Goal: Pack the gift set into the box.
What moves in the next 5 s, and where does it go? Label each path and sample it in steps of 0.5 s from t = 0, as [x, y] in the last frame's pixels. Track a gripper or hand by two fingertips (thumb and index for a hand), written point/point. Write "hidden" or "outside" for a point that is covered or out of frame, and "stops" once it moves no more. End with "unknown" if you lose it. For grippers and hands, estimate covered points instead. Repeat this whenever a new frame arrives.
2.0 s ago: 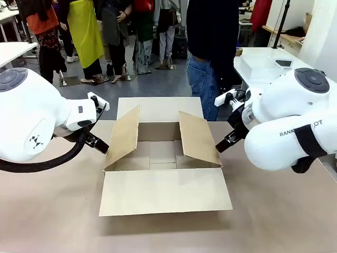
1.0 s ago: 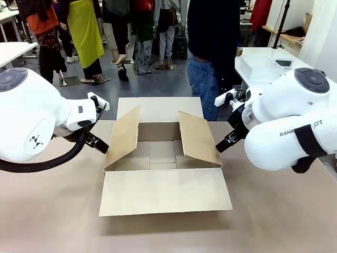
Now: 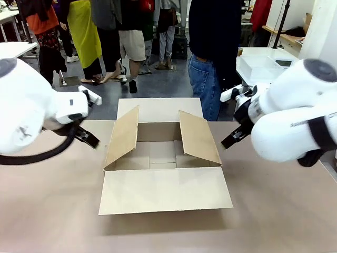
white digital clock: [283, 64] [283, 64] [283, 64] [283, 64] [283, 64] [283, 62] [274, 59] [260, 58] [256, 61] [253, 63] [253, 63]
hand on the left: outside [233, 98]/[227, 102] [233, 98]/[227, 102] [232, 99]/[227, 102] [232, 99]/[226, 103] [231, 100]/[226, 103] [234, 99]/[228, 103] [235, 99]/[231, 103] [230, 100]/[226, 104] [227, 101]/[222, 105] [224, 101]/[219, 106]
hand on the right: outside outside outside [241, 46]/[244, 47] [266, 53]/[274, 51] [281, 58]/[291, 54] [272, 59]/[282, 53] [257, 57]/[266, 51] [255, 59]/[263, 53] [258, 56]/[267, 52] outside
robot's left gripper: [91, 145]/[72, 133] [65, 102]/[43, 99] outside outside outside outside [92, 105]/[80, 126] [103, 115]/[83, 130] [119, 127]/[90, 133] [119, 127]/[90, 133] [136, 123]/[106, 125]
robot's right gripper: [245, 134]/[226, 145] [290, 114]/[269, 110] outside outside outside [305, 113]/[300, 89] [225, 127]/[203, 121] [224, 134]/[200, 129] stops

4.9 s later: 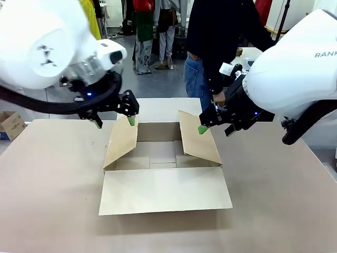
cardboard box: [165, 157] [165, 157] [165, 157] [165, 157] [164, 157] [160, 156] stops
hand on the right: outside outside [253, 65]/[261, 61] [253, 66]/[260, 63] [262, 57]/[269, 55] outside outside outside outside outside [260, 57]/[267, 55]
robot's left gripper: [133, 123]/[102, 125] [142, 127]/[114, 128] [143, 132]/[115, 132] [131, 127]/[103, 126] [114, 117]/[84, 120] [88, 123]/[59, 131] [79, 136]/[55, 148] stops
robot's right gripper: [225, 135]/[200, 131] [225, 135]/[200, 131] [225, 135]/[200, 131] [225, 135]/[200, 131] [225, 135]/[200, 131] [225, 135]/[200, 131] [225, 135]/[200, 131] [221, 130]/[194, 128] [207, 120]/[179, 124] [205, 127]/[179, 133] [203, 133]/[179, 140]

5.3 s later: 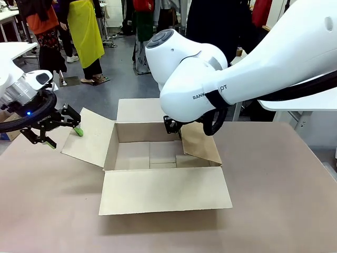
white plastic basket: hidden hidden hidden [262, 67] [264, 64] [263, 57] [253, 59] [237, 66] [222, 74] [202, 99] [182, 125]
grey zippered pencil case: hidden hidden hidden [267, 65] hidden [263, 54] [251, 56] [235, 64] [220, 72] [197, 101] [175, 131]
white digital clock: hidden hidden hidden hidden hidden [272, 49] [265, 53] [255, 62] [244, 70] [227, 96] [209, 123]
hand on the left: outside outside outside [246, 83]/[243, 89] [264, 60]/[266, 69] [258, 57]/[259, 63] [240, 57]/[240, 63] [216, 60]/[215, 68] [191, 64]/[191, 73] [170, 89]/[166, 98] [148, 113]/[141, 123]
hand on the right: outside outside outside [254, 62]/[260, 60] [249, 53]/[255, 51] [249, 47]/[257, 45] [249, 48]/[258, 47] [247, 55]/[254, 55] [245, 63]/[251, 64] [229, 87]/[235, 90] [212, 111]/[220, 117]
robot's right gripper: [205, 130]/[180, 136] [228, 116]/[201, 120] [250, 124]/[224, 119] [255, 135]/[232, 127] [254, 133]/[230, 125] stops

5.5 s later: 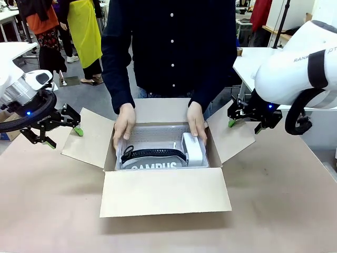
hand on the left: [126, 138]/[115, 148] [144, 117]/[130, 127] [159, 87]/[155, 93] outside outside [113, 112]/[108, 116] [116, 128]/[111, 131] [102, 150]/[111, 161] [97, 155]/[104, 173] [133, 137]/[113, 152] [144, 122]/[127, 129]
hand on the right: [195, 135]/[205, 143] [192, 114]/[202, 126] [197, 100]/[202, 104] [208, 115]/[212, 117] [212, 110]/[216, 114] [211, 103]/[217, 111] [203, 112]/[210, 121] [198, 125]/[206, 130] [188, 124]/[202, 127] [178, 128]/[191, 132] [189, 139]/[200, 153]
robot's left gripper: [80, 135]/[55, 146] [80, 135]/[55, 146] [80, 135]/[55, 146] [22, 96]/[15, 120] outside/[8, 133] outside outside stops
robot's right gripper: [254, 133]/[230, 125] [254, 133]/[230, 125] [254, 133]/[230, 125] [282, 110]/[268, 86] [309, 140]/[309, 110] [316, 128]/[317, 96] stops

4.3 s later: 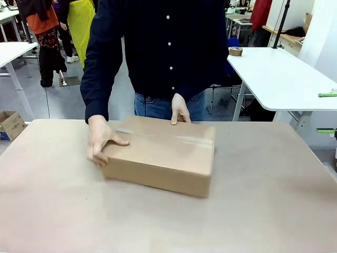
hand on the left: [128, 143]/[107, 161] [139, 128]/[121, 138] [146, 119]/[129, 125] [145, 119]/[129, 125] [145, 119]/[129, 126] [144, 119]/[129, 127] stops
hand on the right: [174, 123]/[188, 124] [185, 135]/[197, 144] [190, 134]/[200, 149] [188, 123]/[199, 139] stops
robot's left gripper: outside outside outside [30, 102]/[42, 127] [77, 128]/[85, 135] [98, 114]/[102, 112] [109, 128]/[115, 120] [116, 145]/[123, 129] [132, 154]/[137, 133] [142, 153]/[143, 135] [142, 154]/[145, 136]
robot's right gripper: [316, 130]/[317, 98] [316, 130]/[317, 98] [316, 130]/[317, 98] [269, 124]/[263, 97] [224, 130]/[212, 113] [190, 119]/[182, 117] [181, 113]/[180, 118] [174, 125]/[176, 141] [174, 130]/[176, 146] [178, 134]/[179, 150] [180, 135]/[181, 150]

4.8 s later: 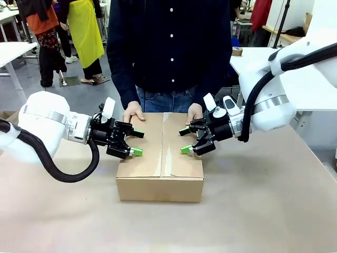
brown tape roll: [236, 52] [236, 52] [236, 52] [236, 52] [236, 52] [220, 51] [180, 62] [167, 75] [177, 84] [171, 90] [168, 93]
hand on the left: [144, 120]/[127, 129] [144, 120]/[127, 129] [164, 111]/[153, 116] [184, 99]/[177, 103] [203, 83]/[199, 88] [210, 61]/[206, 67] [178, 63]/[177, 70] [161, 82]/[158, 88] [169, 96]/[162, 104] [164, 166]/[160, 169] [160, 189]/[155, 195]
hand on the right: [188, 124]/[199, 138] [188, 124]/[199, 138] [191, 102]/[187, 113] [206, 78]/[203, 83] [230, 51]/[237, 50] [223, 50]/[221, 54] [185, 57]/[182, 64] [171, 64]/[172, 73] [177, 72]/[184, 83] [170, 85]/[177, 93] [166, 91]/[175, 98]

